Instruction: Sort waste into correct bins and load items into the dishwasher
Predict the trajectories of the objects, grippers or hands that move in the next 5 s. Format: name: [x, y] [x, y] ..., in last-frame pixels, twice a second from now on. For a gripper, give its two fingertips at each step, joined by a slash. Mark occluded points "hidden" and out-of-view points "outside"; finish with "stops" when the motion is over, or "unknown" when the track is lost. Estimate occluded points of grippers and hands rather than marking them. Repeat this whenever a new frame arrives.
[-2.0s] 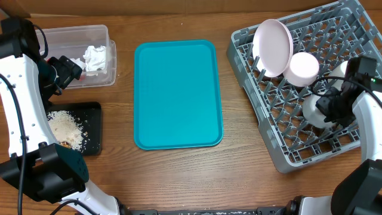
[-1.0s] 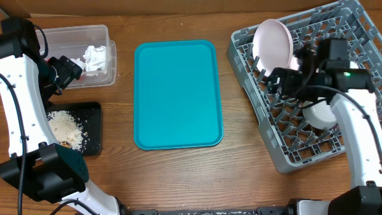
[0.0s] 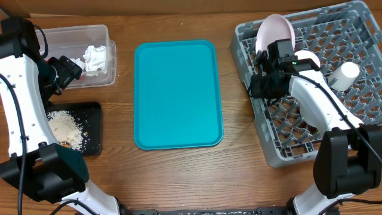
pink plate: [275, 43] [278, 37] [281, 33] stops
robot's right gripper: [254, 92]/[257, 92] [251, 80]/[254, 80] [251, 76]/[254, 77] [247, 79]/[259, 85] [262, 64]/[283, 72] [277, 109]/[300, 117] [266, 128]/[295, 140] [264, 130]/[294, 141] [265, 120]/[294, 122] [261, 123]/[288, 119] [278, 119]/[307, 119]

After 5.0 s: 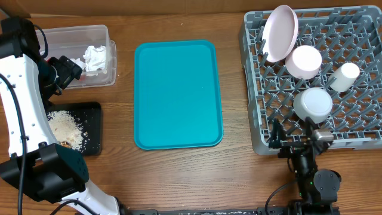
robot's left gripper: [56, 105]/[78, 79] [56, 105]/[78, 79] [56, 105]/[78, 79] [56, 105]/[78, 79] [60, 103]/[83, 78] [81, 93]/[114, 75] [105, 100]/[135, 91] [124, 120]/[152, 125] [120, 122]/[150, 128] [105, 128]/[136, 127] [98, 127]/[130, 126]

